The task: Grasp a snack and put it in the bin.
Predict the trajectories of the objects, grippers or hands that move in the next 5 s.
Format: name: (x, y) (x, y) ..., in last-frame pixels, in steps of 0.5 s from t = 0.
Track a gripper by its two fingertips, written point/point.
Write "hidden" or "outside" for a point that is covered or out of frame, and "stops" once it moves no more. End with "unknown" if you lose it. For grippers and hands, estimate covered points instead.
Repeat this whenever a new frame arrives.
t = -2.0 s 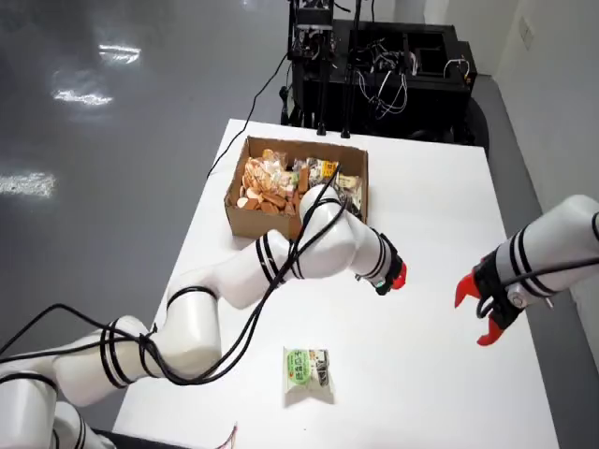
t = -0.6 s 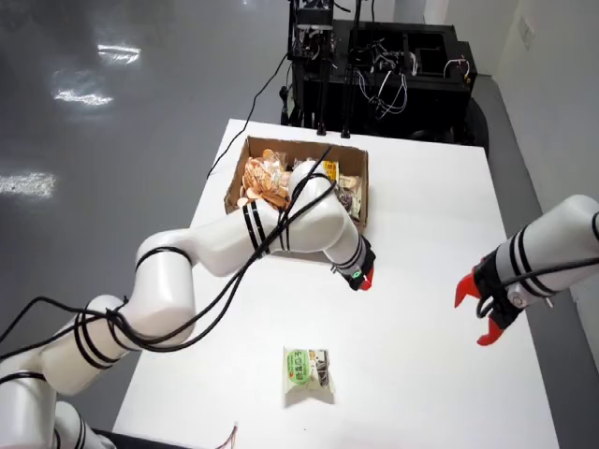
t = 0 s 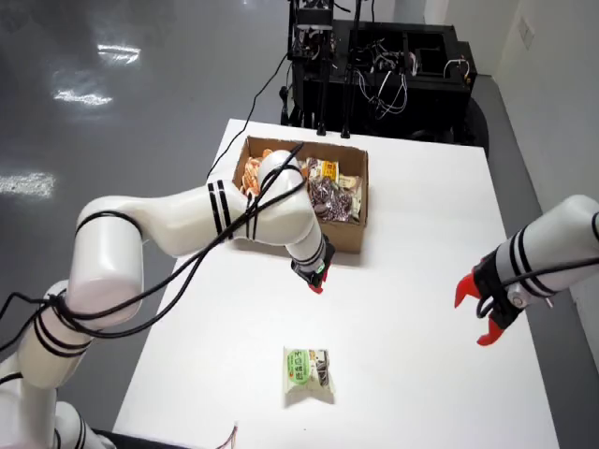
left gripper: (320, 293)/(327, 270) (290, 302)/(297, 273) (269, 314)/(276, 278) (282, 339)/(289, 290) (297, 355)/(298, 305) (301, 361)/(300, 312) (303, 373)/(301, 325) (305, 387)/(303, 340) (309, 389)/(305, 342) (307, 389)/(304, 343) (306, 391)/(303, 349)

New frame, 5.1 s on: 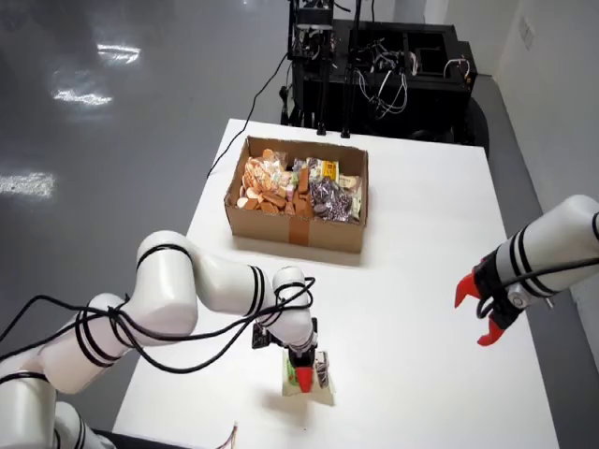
green and white snack packet: (307, 371) (309, 364) (312, 356) (313, 315) (314, 274) (314, 233) (313, 202) (313, 204) stops
left gripper: (306, 392)/(303, 351) (308, 381)/(307, 352) (311, 369)/(310, 353) (311, 327)/(310, 311) (312, 286)/(311, 270) (312, 245)/(311, 230) (311, 211)/(311, 195) (305, 205)/(308, 185) (299, 200)/(305, 174) (301, 195)/(306, 175) (314, 205)/(316, 191)

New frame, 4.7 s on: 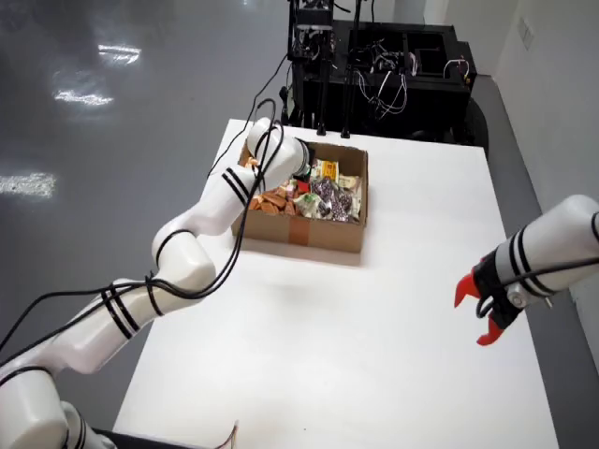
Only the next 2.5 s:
left gripper: (304, 194)/(308, 178) (320, 212)/(322, 199) (329, 231)/(331, 218) (334, 253)/(336, 239) (332, 282)/(334, 268) (330, 300)/(332, 286)

